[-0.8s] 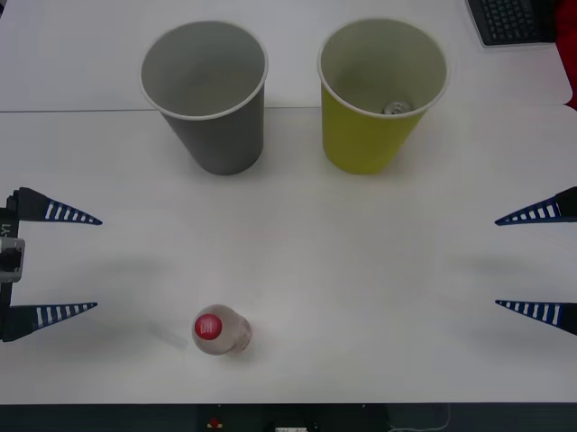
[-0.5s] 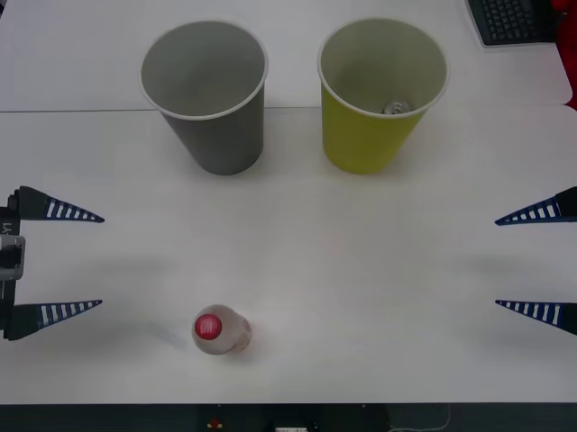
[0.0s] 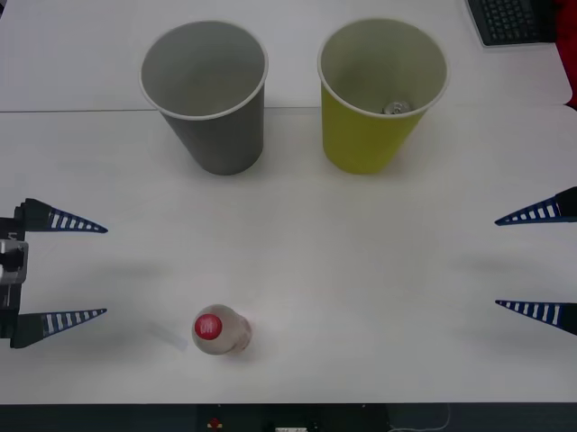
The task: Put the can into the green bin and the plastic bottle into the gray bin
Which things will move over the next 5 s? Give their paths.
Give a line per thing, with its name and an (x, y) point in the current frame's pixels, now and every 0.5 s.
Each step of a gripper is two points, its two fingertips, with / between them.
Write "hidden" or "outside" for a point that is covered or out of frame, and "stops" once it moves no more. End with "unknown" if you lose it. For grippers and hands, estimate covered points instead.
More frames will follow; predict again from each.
plastic bottle with red cap: (222, 330) (222, 330) (222, 330) (222, 330) (222, 330) (222, 330) (224, 325) (226, 320) (233, 304) (257, 278) (244, 233)
left gripper: (108, 230)/(106, 310) (128, 251)/(123, 328) (148, 271)/(140, 346) (169, 288)/(159, 362) (200, 290)/(191, 364) (229, 285)/(224, 357) (235, 290)/(232, 348) (241, 296)/(241, 340) (244, 293)/(249, 325) (267, 270)/(275, 290) (259, 229)/(266, 245)

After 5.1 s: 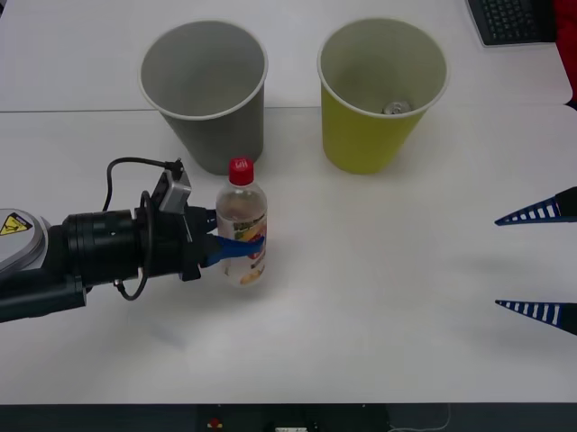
plastic bottle with red cap: (242, 227) (202, 184) (162, 141) (127, 99) (148, 59) (169, 24) (187, 63) (205, 102) (206, 107) (205, 110) (207, 115)
left gripper: (258, 223)/(264, 239) (222, 184)/(228, 198) (185, 145)/(192, 157) (153, 106)/(160, 116) (172, 63)/(179, 69) (191, 23)/(198, 25) (206, 27)/(213, 29) (222, 31)/(228, 34) (178, 63)/(189, 95) (130, 97)/(147, 160) (112, 160)/(120, 236)

